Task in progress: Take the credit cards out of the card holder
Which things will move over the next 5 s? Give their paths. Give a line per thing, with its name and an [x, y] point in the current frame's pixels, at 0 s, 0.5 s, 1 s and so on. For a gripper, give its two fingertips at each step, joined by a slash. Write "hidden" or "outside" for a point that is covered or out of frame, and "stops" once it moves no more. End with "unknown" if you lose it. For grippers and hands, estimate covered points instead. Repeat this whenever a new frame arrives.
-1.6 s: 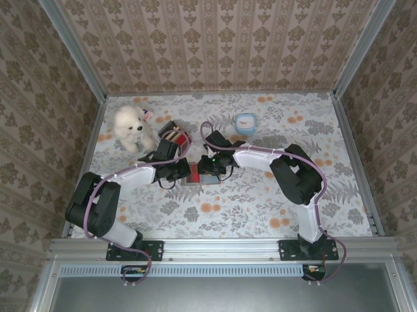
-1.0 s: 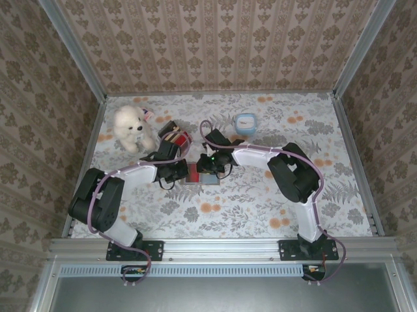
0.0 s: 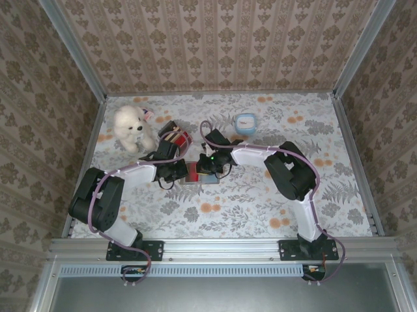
red credit card: [192, 172] [200, 169] [209, 166] [205, 159] [203, 155] [203, 153] [194, 147] [186, 140] [182, 138] stops
robot's left gripper: [184, 173]/[185, 173] [184, 174]/[186, 173] [183, 168]/[193, 163] [192, 162]/[202, 154] [200, 155]/[204, 151] [202, 152]/[202, 151] [193, 143]/[193, 143] [189, 142]/[189, 142] [177, 134]/[177, 134] [181, 133]/[181, 133] [181, 135]/[181, 135]
robot's right gripper: [198, 172]/[199, 172] [202, 172]/[203, 172] [213, 166]/[214, 166] [211, 161]/[212, 162] [209, 154]/[209, 154] [210, 153]/[213, 156] [230, 143]/[241, 150] [236, 153]/[250, 161] stops

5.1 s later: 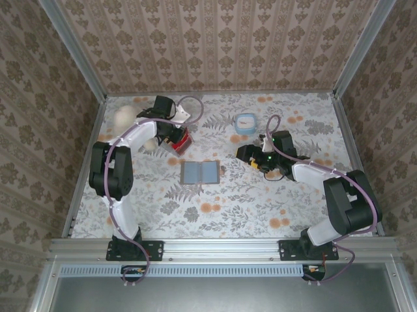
robot's left gripper: [181, 135]/[181, 136] [175, 130]/[185, 136] [174, 159]/[186, 158] [181, 172]/[186, 170] [183, 173]/[188, 172] [183, 176]/[188, 174] [191, 174]/[191, 174] [196, 172]/[198, 172] [170, 151]/[184, 148] [120, 152]/[144, 143] [117, 156]/[140, 152]
robot's right gripper: [236, 155]/[248, 162] [235, 155]/[248, 163] [221, 164]/[235, 165] [218, 171]/[230, 172] [215, 173]/[226, 174] [213, 177]/[223, 177] [215, 178]/[221, 178] [215, 178]/[221, 178] [218, 154]/[234, 153] [272, 122]/[297, 128] [296, 145]/[320, 151]

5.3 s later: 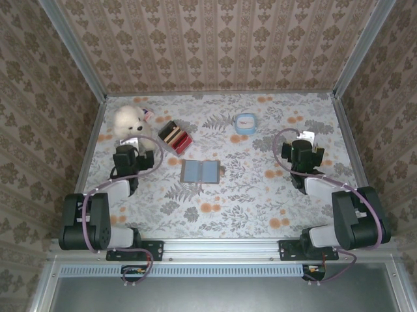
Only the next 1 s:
robot's left gripper: [123, 155]/[146, 153] [126, 148]/[148, 148] [127, 147]/[149, 147]
robot's right gripper: [291, 144]/[315, 148] [283, 142]/[306, 144] [280, 143]/[303, 144]

